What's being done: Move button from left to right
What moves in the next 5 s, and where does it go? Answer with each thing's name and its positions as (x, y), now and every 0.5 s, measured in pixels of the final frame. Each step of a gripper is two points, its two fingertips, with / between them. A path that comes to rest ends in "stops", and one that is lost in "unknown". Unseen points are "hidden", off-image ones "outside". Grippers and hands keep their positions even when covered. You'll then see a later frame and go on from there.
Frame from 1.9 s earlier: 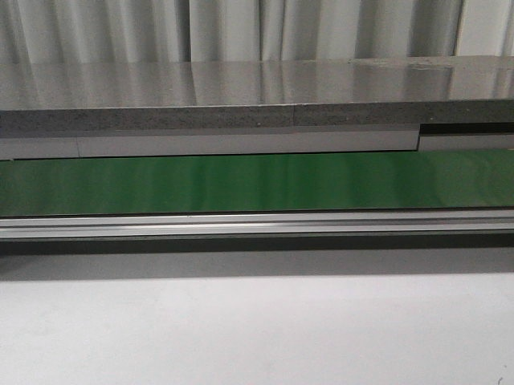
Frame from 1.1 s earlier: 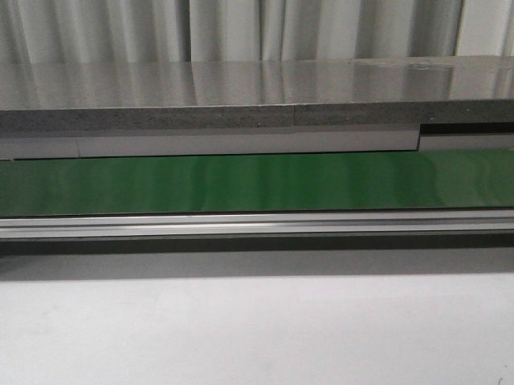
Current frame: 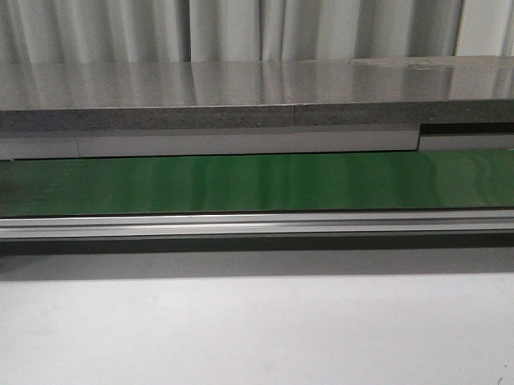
black push button with yellow cap: hidden (2, 167) (14, 174) (35, 178) (65, 177) (98, 177) (131, 176) (166, 176) (198, 175) (230, 175) (263, 174)

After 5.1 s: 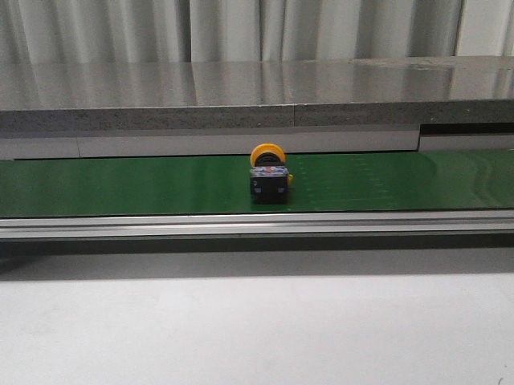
black push button with yellow cap: (269, 173) (306, 172) (344, 172) (377, 172) (407, 172) (434, 142) (449, 99) hidden hidden hidden hidden
robot's right gripper: outside outside outside (414, 122)/(479, 129) (389, 156)/(446, 159) (404, 173)/(442, 173) (509, 94)/outside outside outside outside outside

